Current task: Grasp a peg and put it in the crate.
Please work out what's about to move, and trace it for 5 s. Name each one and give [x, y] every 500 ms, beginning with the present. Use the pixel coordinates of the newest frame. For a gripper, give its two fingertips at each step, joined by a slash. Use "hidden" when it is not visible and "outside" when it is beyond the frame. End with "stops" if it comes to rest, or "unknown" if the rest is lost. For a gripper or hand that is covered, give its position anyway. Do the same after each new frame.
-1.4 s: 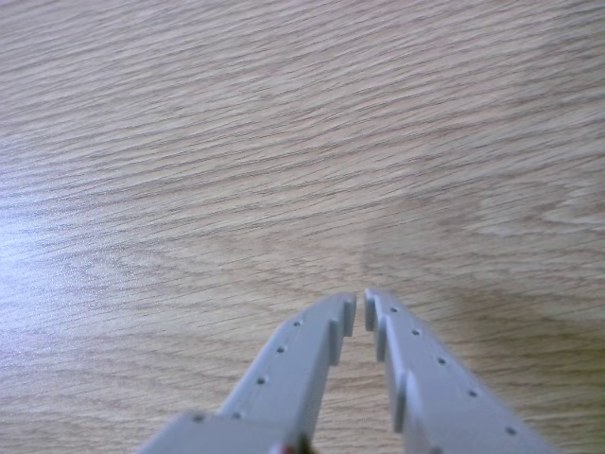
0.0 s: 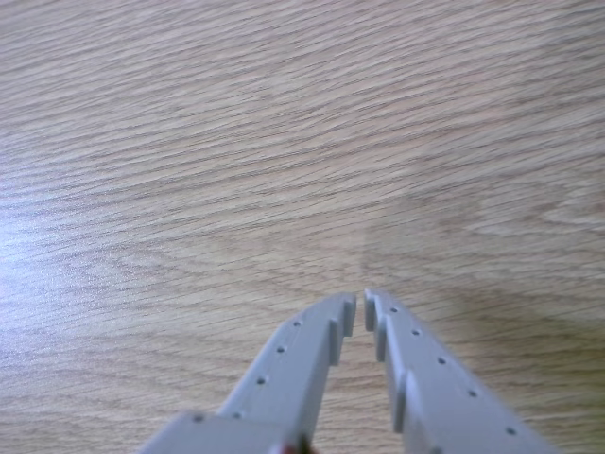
blue clothes peg: hidden hidden hidden hidden hidden hidden [381, 191] [326, 258] [314, 276] [331, 266] [343, 266]
gripper: [352, 297]/[370, 293] [352, 297]/[370, 293] [352, 297]/[370, 293] [352, 297]/[370, 293] [352, 297]/[370, 293] [327, 296]/[370, 293] [265, 294]/[370, 294] [244, 292]/[370, 295] [241, 290]/[369, 295] [264, 291]/[369, 294] [301, 294]/[371, 295]

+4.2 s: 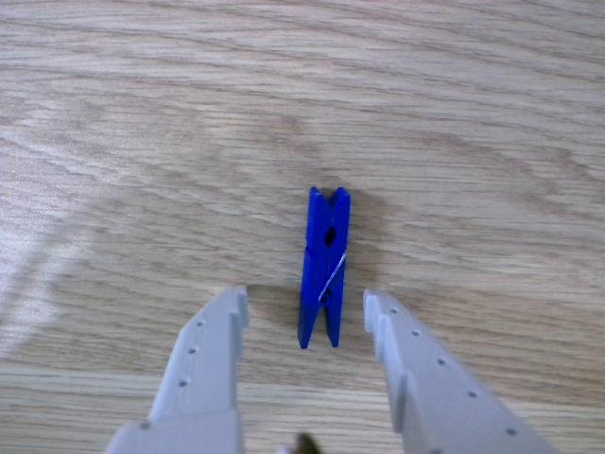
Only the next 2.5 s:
blue clothes peg: [324, 266] [336, 266] [347, 266] [348, 274] [346, 284] [345, 290]
gripper: [242, 289]/[369, 294] [279, 292]/[370, 295] [316, 295]/[371, 295] [316, 295]/[371, 294] [308, 293]/[369, 294] [302, 292]/[369, 293]

